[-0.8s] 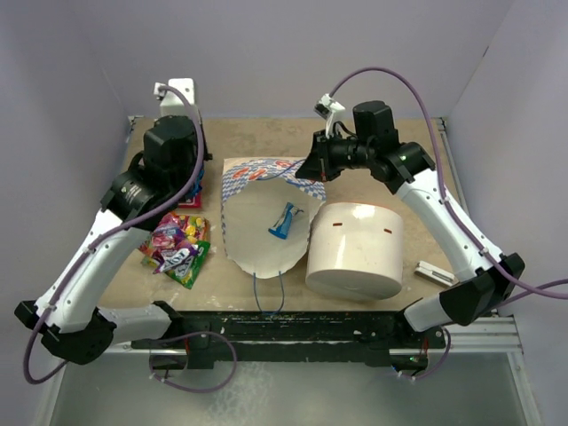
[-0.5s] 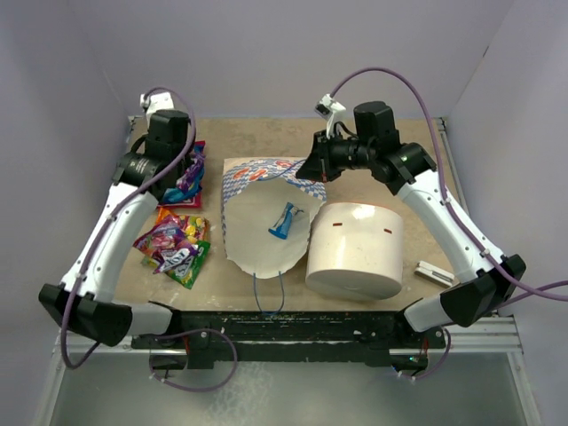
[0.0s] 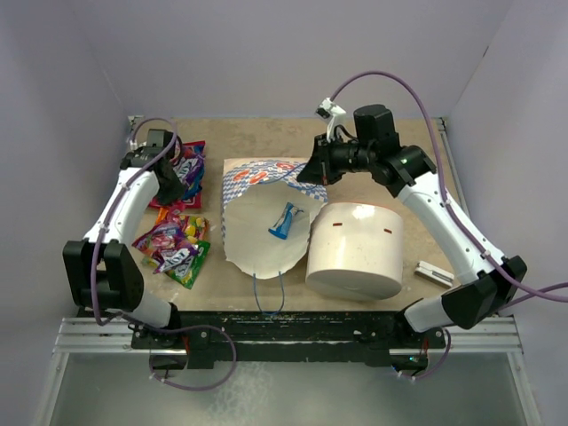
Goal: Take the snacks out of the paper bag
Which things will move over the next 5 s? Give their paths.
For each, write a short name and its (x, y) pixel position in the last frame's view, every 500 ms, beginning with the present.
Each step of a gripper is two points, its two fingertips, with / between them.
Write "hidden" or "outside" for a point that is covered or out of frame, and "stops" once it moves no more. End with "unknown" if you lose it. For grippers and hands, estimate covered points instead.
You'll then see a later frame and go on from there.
blue snack bar: (285, 220) (285, 220) (285, 220) (285, 220) (285, 220) hidden hidden hidden (285, 223) (274, 231) (271, 205)
small red candy packet: (175, 209) (193, 208) (207, 206) (210, 205) hidden hidden hidden (210, 205) (210, 205) (210, 205) hidden
robot's left gripper: (172, 203)/(176, 200) (164, 211)/(182, 200) (179, 196)/(200, 181) (241, 172)/(253, 164) (295, 220)/(312, 228) (274, 242)/(290, 250) (274, 248)/(286, 255) (271, 224)/(290, 233) (281, 218)/(292, 224) (279, 223)/(283, 225) (273, 269)/(276, 271)

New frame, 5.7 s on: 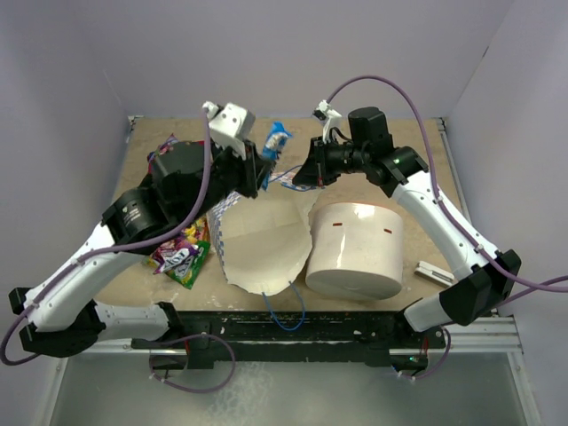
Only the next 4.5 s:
blue checkered paper bag: (263, 231) (262, 231) (263, 228) (264, 213) (266, 183) (291, 161) stops
blue snack bar: (274, 152) hidden (179, 212) (182, 213) (185, 215) stops
robot's left gripper: (268, 158)/(273, 160) (175, 163)/(180, 162) (175, 202)/(179, 201) (175, 204)/(189, 199) (178, 196)/(202, 184) (180, 201)/(207, 187) (187, 192)/(212, 179) (189, 126)/(217, 123) (167, 134)/(202, 139) (133, 138)/(173, 140)
robot's right gripper: (293, 180)/(293, 180) (293, 180)/(293, 180) (291, 168)/(291, 168) (287, 153)/(287, 153) (294, 128)/(294, 128) (321, 109)/(321, 109) (318, 98)/(341, 104) (362, 106)/(396, 109) (413, 158)/(454, 154) (426, 156)/(469, 156)

